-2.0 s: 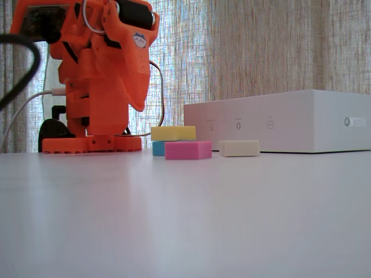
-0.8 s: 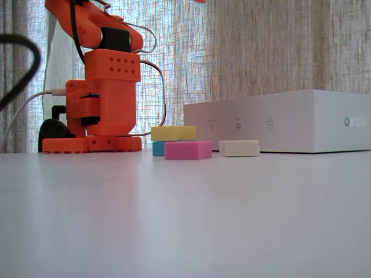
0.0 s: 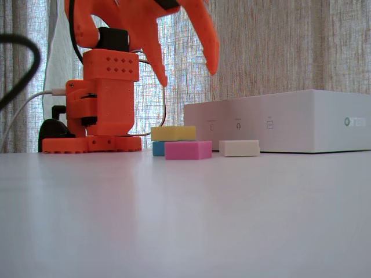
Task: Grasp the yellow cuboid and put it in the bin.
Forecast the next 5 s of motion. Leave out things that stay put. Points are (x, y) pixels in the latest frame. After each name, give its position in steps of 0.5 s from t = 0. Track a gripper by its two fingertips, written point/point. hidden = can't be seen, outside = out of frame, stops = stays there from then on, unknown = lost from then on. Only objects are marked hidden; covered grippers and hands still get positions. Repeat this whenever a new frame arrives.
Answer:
yellow cuboid: (173, 133) (173, 133) (173, 133) (173, 133) (168, 133) (172, 121) (213, 75) (288, 7) hidden hidden hidden
orange robot gripper: (165, 86)/(213, 74) (149, 115)/(195, 108) (147, 131)/(192, 125) (150, 136)/(189, 130) (150, 136)/(183, 134) (157, 123)/(187, 123) (200, 79)/(227, 74) (282, 17)/(299, 0) (229, 106)/(254, 104) (268, 95)/(318, 57) (227, 92)/(274, 42)

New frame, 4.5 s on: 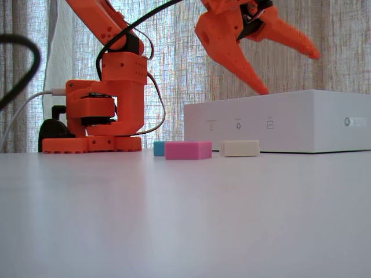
orange robot gripper: (268, 95)/(318, 57) (227, 92)/(274, 42) (187, 89)/(229, 27) (160, 96)/(186, 51) (156, 107)/(162, 99) (154, 110)/(156, 109) stops

